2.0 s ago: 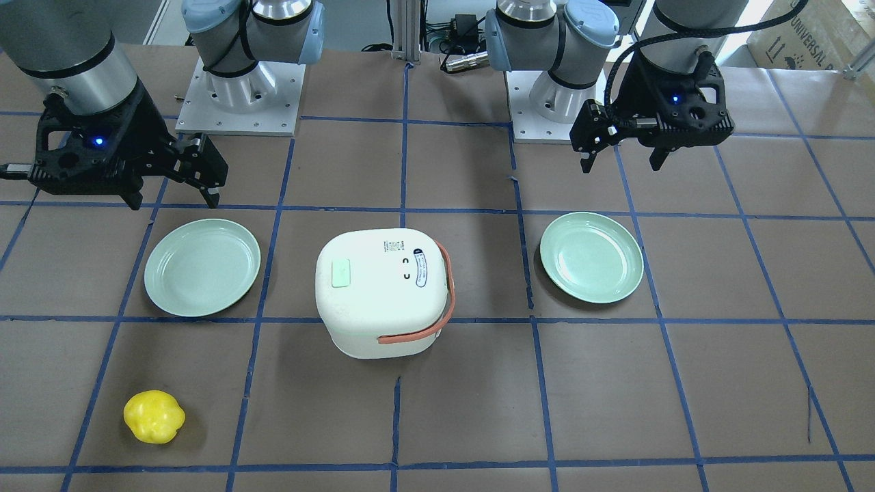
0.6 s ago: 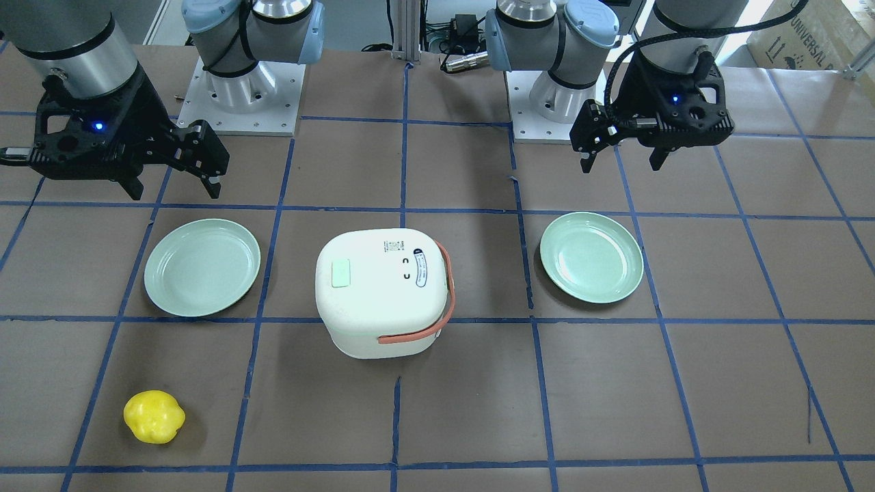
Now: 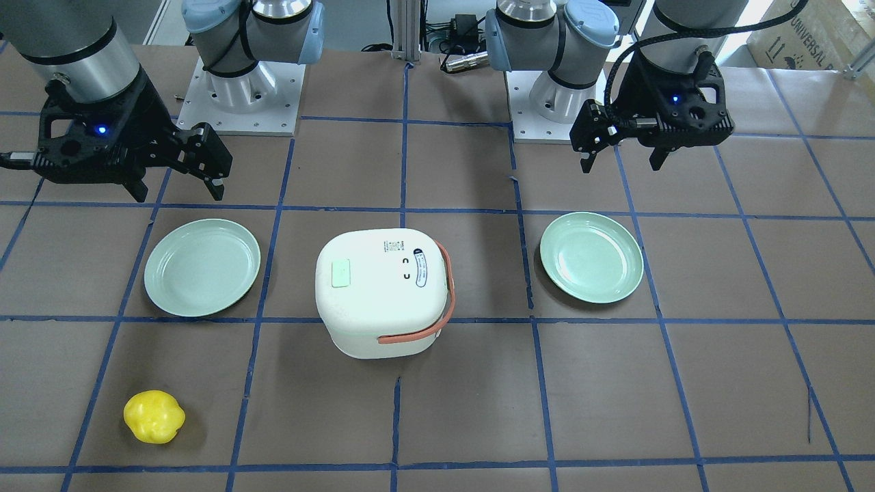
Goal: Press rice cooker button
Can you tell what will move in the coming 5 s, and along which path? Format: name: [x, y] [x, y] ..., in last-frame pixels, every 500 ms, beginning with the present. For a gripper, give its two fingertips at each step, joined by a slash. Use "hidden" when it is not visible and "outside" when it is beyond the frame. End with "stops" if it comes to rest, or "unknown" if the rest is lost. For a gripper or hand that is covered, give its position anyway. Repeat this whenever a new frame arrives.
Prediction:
robot's right gripper: [217, 196]/[146, 196] [218, 193]/[147, 194] [218, 196]/[147, 196] [211, 205]/[142, 204] [202, 210]/[163, 207] [207, 211]/[204, 211] [260, 218]/[259, 218] [303, 241]/[302, 241] [336, 246]/[334, 247] [341, 254]/[339, 254] [341, 264]/[340, 264]

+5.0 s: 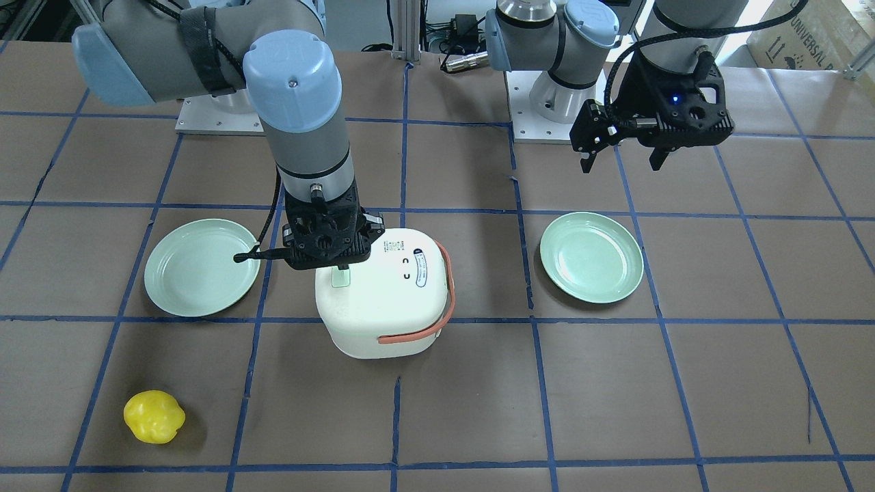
robot's right gripper: [341, 264]/[340, 264] [341, 270]/[340, 270] [339, 274]/[339, 274] [340, 276]/[340, 276] [337, 257]/[335, 257] [341, 217]/[304, 220] [308, 204]/[232, 206] [248, 212]/[168, 209] [213, 224]/[135, 219] stops

